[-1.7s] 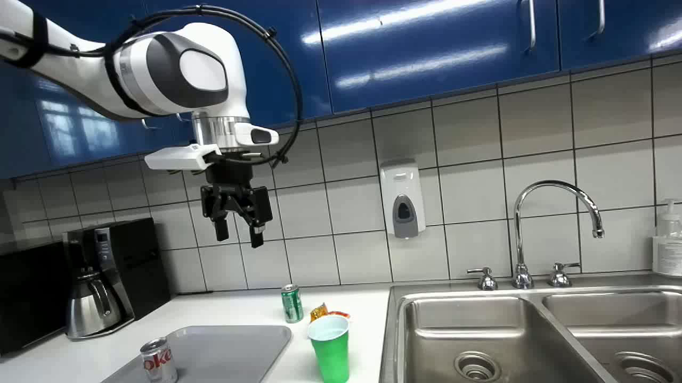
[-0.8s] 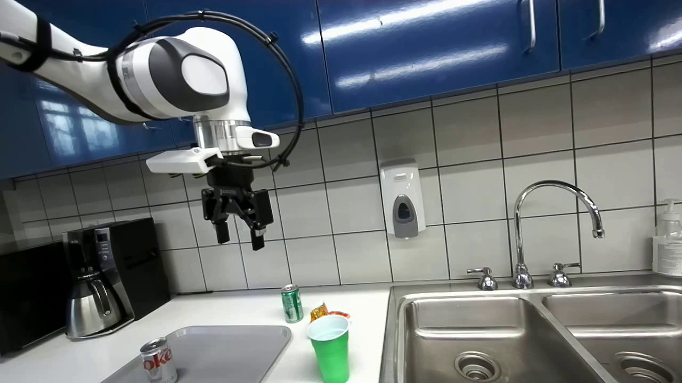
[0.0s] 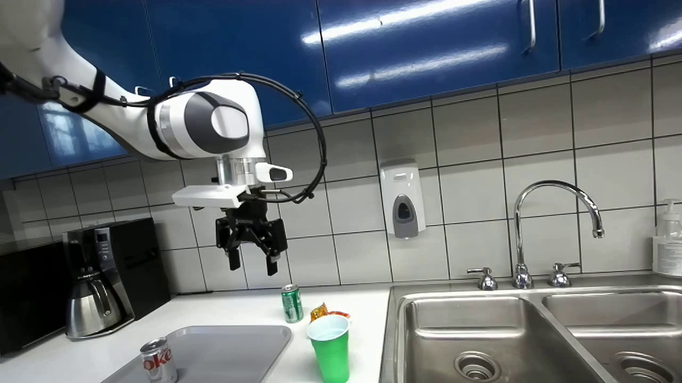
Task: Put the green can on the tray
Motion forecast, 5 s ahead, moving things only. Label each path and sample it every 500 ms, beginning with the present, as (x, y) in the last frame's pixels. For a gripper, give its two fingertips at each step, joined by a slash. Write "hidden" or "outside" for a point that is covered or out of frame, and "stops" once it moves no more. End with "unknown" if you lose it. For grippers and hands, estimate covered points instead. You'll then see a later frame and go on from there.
gripper: (274, 273)/(237, 270) (284, 286)/(248, 284) (282, 299)/(247, 298) (293, 304)/(260, 304) (295, 305)/(264, 306) (298, 305)/(268, 307) (301, 302)/(272, 304) (304, 302)/(278, 303) (306, 301)/(280, 302) (303, 304)/(280, 305) (301, 305)/(283, 305)

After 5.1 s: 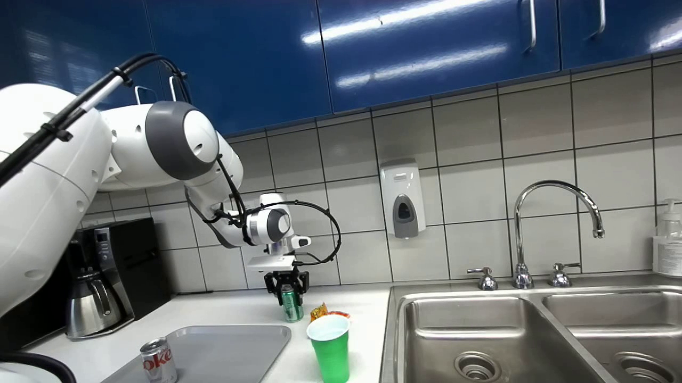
green soda can: (292, 303) (290, 297) (285, 293) (276, 293) (265, 297) (255, 309) (249, 328) (244, 341) (239, 348) (234, 357) (229, 366)
gripper: (301, 305)/(283, 305) (299, 299)/(282, 300) (295, 293)/(277, 294) (286, 294)/(268, 294) (276, 297)/(256, 299) (267, 309)/(245, 311) (261, 329)/(237, 331) (257, 341)/(232, 344) (252, 347)/(226, 352) (247, 355)/(221, 361) (244, 363)/(216, 370)

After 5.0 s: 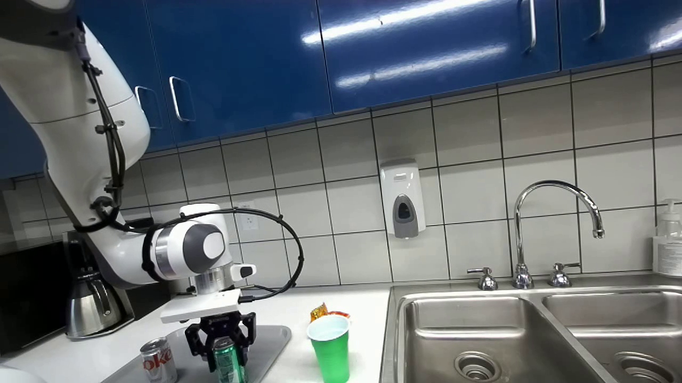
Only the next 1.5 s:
gripper: (244, 363)/(216, 370) (248, 354)/(208, 364) (245, 334)/(205, 345) (239, 318)/(198, 330)

